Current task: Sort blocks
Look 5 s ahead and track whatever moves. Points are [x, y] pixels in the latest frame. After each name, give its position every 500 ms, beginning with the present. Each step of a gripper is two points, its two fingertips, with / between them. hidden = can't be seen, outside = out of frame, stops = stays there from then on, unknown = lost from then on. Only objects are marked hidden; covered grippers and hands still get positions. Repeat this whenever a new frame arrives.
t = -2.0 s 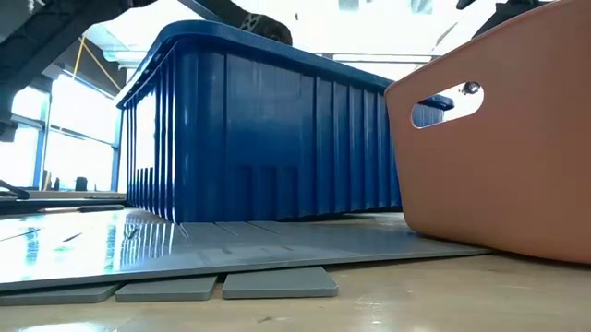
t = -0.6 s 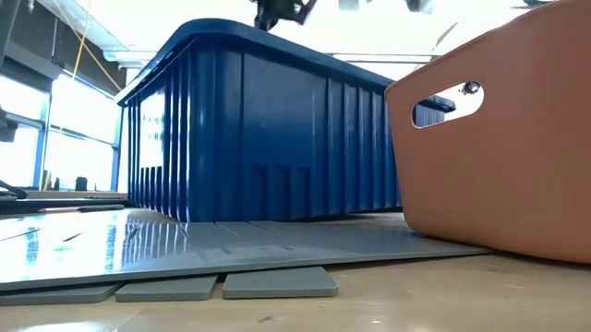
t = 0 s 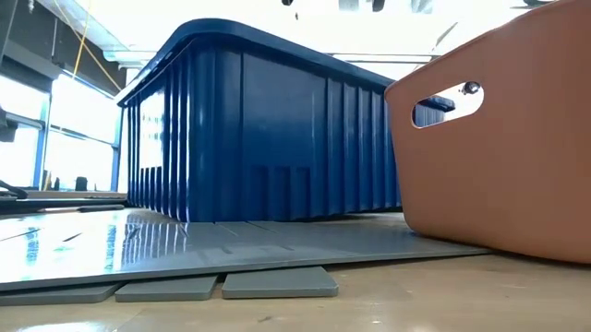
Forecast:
orange plastic basket: [508, 136] [508, 136] [508, 136] [508, 136] [508, 136] [516, 139] [523, 141] [524, 141] [525, 141] [528, 141] [531, 140]
left gripper: outside outside outside outside [255, 84]/[239, 84] [250, 93]/[234, 93] [249, 94]/[233, 94] [235, 95]/[217, 95] [214, 96]/[197, 96] [218, 95]/[203, 95] [223, 94]/[210, 94]
right gripper: [374, 11]/[380, 10] [366, 13]/[372, 12] [359, 15]/[366, 14] outside [499, 74]/[510, 74] [534, 108]/[547, 107] [547, 119]/[567, 118] [519, 90]/[549, 90] outside outside [404, 11]/[410, 14]

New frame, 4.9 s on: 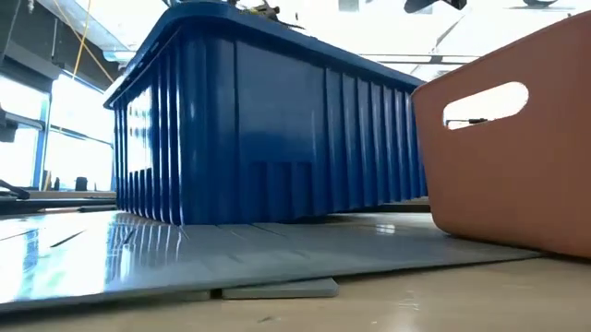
orange plastic basket: [530, 140] [536, 139] [538, 139] [541, 138] [542, 138] [543, 138] [549, 137] [556, 136] stops
glossy gray slotted divider: [197, 246] [191, 253] [191, 256] [191, 260] [191, 261] [192, 261] [196, 264] [200, 267] stops
gray tabbed divider: [166, 275] [166, 291] [171, 299] [175, 308] [178, 311] [178, 311] hidden hidden hidden hidden hidden
left gripper: [222, 94]/[209, 94] [226, 96]/[213, 96] [228, 97]/[215, 97] [230, 99]/[217, 99] [231, 100]/[218, 100] [231, 100]/[218, 100] [247, 101]/[235, 101] [265, 101]/[252, 101] stops
right gripper: [404, 10]/[410, 13] [404, 16]/[409, 18] [398, 25]/[404, 28] [393, 34]/[398, 38] [389, 37]/[395, 41] [387, 36]/[392, 39] [386, 36]/[391, 38] [385, 25]/[390, 28] [376, 8]/[381, 12] [295, 88]/[312, 90] [279, 129]/[300, 131]

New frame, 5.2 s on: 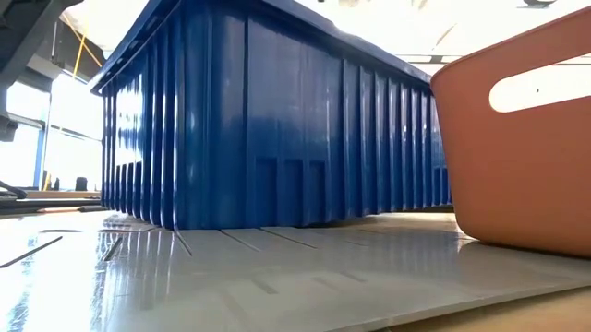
left gripper: [268, 101]/[255, 101] [268, 101]/[255, 101] [268, 101]/[255, 101] [266, 100]/[253, 100] [258, 95]/[245, 95] [250, 92]/[237, 92] [249, 92]/[236, 92] [249, 92]/[236, 92] [255, 95]/[241, 95] [270, 108]/[254, 108] [283, 132]/[266, 132]
right gripper: [277, 138]/[298, 140] [277, 143]/[293, 145] [277, 141]/[288, 143] [279, 97]/[290, 99] [288, 23]/[299, 25] outside [519, 128]/[540, 127] [547, 72]/[577, 73] outside [404, 6]/[416, 17] [404, 5]/[416, 17]

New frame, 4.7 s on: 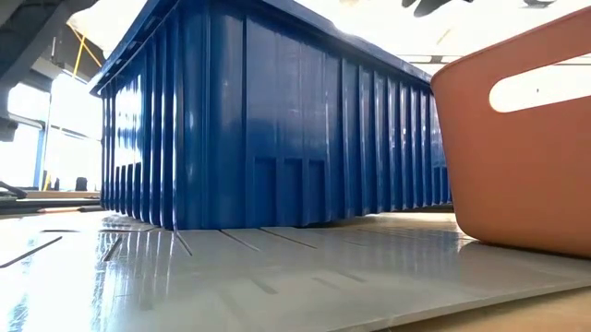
left gripper: [277, 115]/[260, 115] [286, 143]/[270, 143] [286, 147]/[274, 147] [283, 127]/[271, 127] [271, 104]/[260, 104] [235, 96]/[224, 96] stops
right gripper: [404, 6]/[416, 17] [404, 5]/[416, 17] [401, 2]/[413, 15] [343, 34]/[359, 42] [282, 79]/[302, 82] [270, 139]/[291, 140] [272, 142]/[286, 144] outside outside [558, 87]/[576, 83] [538, 72]/[558, 75]

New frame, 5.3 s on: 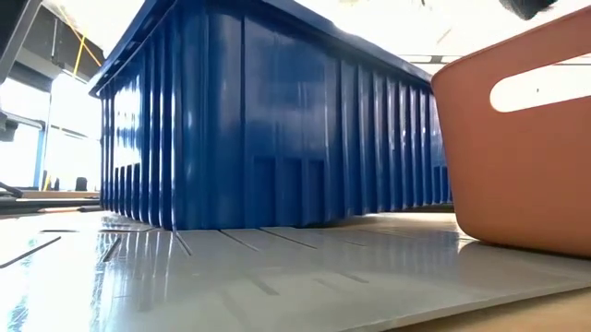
left gripper: [231, 96]/[220, 96] [249, 119]/[235, 119] [266, 143]/[251, 143] [272, 159]/[259, 159] [273, 154]/[261, 154] [271, 123]/[260, 123] [265, 101]/[253, 101] [259, 100]/[246, 100] stops
right gripper: [514, 11]/[527, 20] [491, 14]/[503, 27] [468, 17]/[479, 33] [460, 19]/[469, 36] [456, 8]/[466, 14] [363, 31]/[378, 32] [279, 91]/[298, 94] [276, 121]/[294, 124] [283, 91]/[297, 93] [288, 71]/[299, 73] outside

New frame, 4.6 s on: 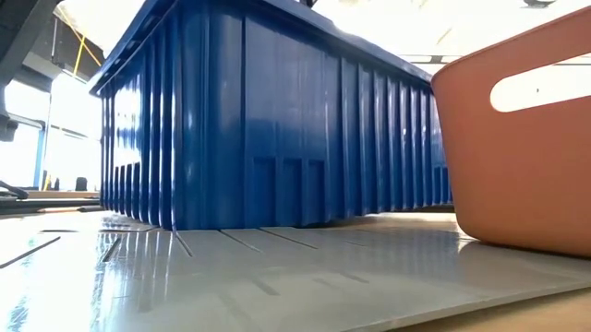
right gripper: [289, 69]/[300, 71] outside outside [520, 77]/[531, 80] [528, 129]/[544, 132] [528, 134]/[550, 135] [529, 124]/[551, 123] [505, 56]/[524, 78] [479, 23]/[496, 53] [463, 35]/[479, 53] [460, 32]/[475, 52]

